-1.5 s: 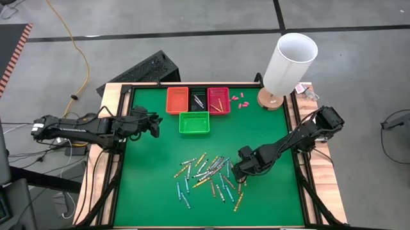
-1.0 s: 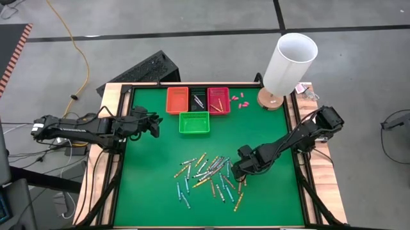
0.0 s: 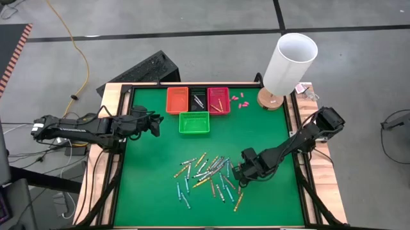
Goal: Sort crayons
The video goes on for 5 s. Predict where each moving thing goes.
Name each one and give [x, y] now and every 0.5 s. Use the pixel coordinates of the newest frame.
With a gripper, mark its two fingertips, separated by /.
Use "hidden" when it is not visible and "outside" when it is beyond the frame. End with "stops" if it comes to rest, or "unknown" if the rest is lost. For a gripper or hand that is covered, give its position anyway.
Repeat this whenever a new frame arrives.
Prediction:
orange crayon: hidden hidden hidden hidden hidden [217, 94] [217, 103] [218, 107] stops
robot's right gripper: [243, 170]/[247, 169] [244, 177]/[248, 176] [246, 175]/[248, 175] [243, 156]/[243, 156] [221, 105]/[221, 105] [218, 93]/[218, 93] [217, 94]/[219, 93] [237, 132]/[240, 129] [241, 161]/[245, 159] [242, 171]/[245, 169] [238, 169]/[242, 167]

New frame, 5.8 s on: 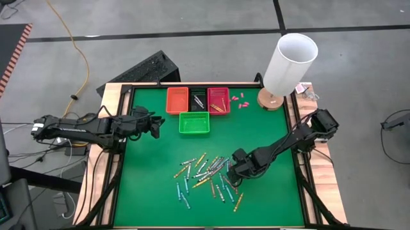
robot's right gripper: [238, 172]/[241, 170] [238, 172]/[241, 170] [237, 171]/[241, 169] [236, 170]/[240, 168] [236, 170]/[240, 167] [236, 169]/[239, 167] [236, 168]/[239, 166] [238, 172]/[241, 170] [237, 171]/[240, 169] [238, 171]/[240, 170] [231, 158]/[231, 158]

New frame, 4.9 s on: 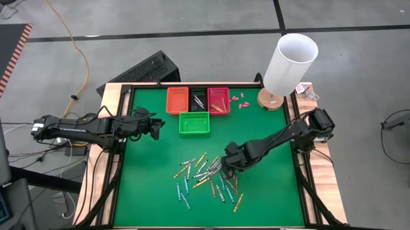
robot's right gripper: [234, 163]/[235, 163] [206, 128]/[206, 128] [185, 98]/[185, 98] [177, 90]/[177, 90] [180, 92]/[183, 90] [198, 98]/[201, 95] [219, 147]/[221, 142] [203, 153]/[203, 148] [214, 149]/[214, 144] [222, 150]/[222, 145] [218, 162]/[218, 158]

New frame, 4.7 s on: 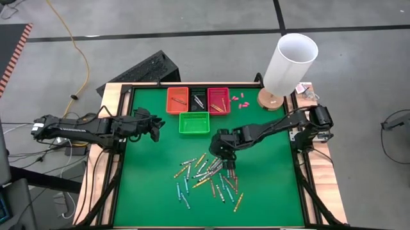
robot's left gripper: [163, 119]/[165, 122] [163, 120]/[166, 123] [164, 114]/[167, 116] [166, 115]/[168, 118] [168, 124]/[170, 126] [170, 135]/[170, 139] [171, 129]/[171, 133] [170, 125]/[171, 129] [171, 131]/[171, 135] [171, 127]/[171, 131] [173, 151]/[172, 156]
robot's right gripper: [217, 156]/[216, 152] [220, 165]/[219, 160] [220, 150]/[220, 145] [219, 155]/[219, 151] [215, 161]/[214, 157] [215, 162]/[215, 157] [220, 153]/[220, 149] [215, 145]/[215, 140] [198, 157]/[197, 152] [193, 161]/[192, 156] [203, 170]/[202, 165]

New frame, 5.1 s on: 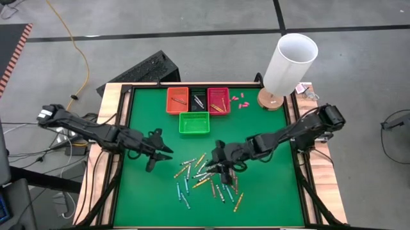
blue crayon: hidden [221, 164] hidden hidden hidden hidden [195, 121] [193, 127] stops
red crayon: hidden [217, 163] [215, 163] [211, 160] [207, 157] [204, 156] stops
orange crayon: hidden [213, 163] [212, 163] [209, 160] [204, 158] stops
robot's left gripper: [173, 153]/[173, 158] [175, 154]/[175, 159] [176, 153]/[175, 157] [176, 151]/[176, 156] [176, 150]/[176, 155] [176, 150]/[176, 155] [176, 148]/[176, 153] stops
robot's right gripper: [207, 172]/[206, 167] [229, 165]/[233, 163] [224, 161]/[225, 157] [225, 163]/[225, 159] [226, 160]/[226, 159] [217, 150]/[217, 149] [198, 123]/[198, 123] [199, 125]/[200, 121] [213, 152]/[213, 147] [208, 153]/[207, 148] [211, 148]/[210, 144]

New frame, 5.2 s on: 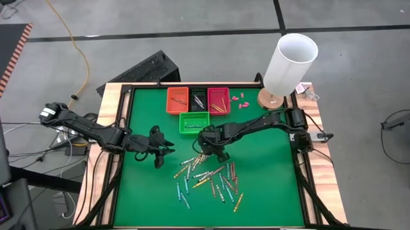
red crayon: [204, 155] [204, 155] hidden hidden hidden hidden [177, 97] [176, 106] stops
robot's right gripper: [212, 149]/[211, 146] [215, 153]/[213, 150] [214, 157]/[213, 154] [215, 155]/[215, 155] [205, 140]/[205, 139] [181, 103]/[181, 103] [179, 97]/[180, 97] [181, 101]/[183, 96] [224, 136]/[225, 132] [237, 161]/[241, 158] [236, 182]/[241, 179]

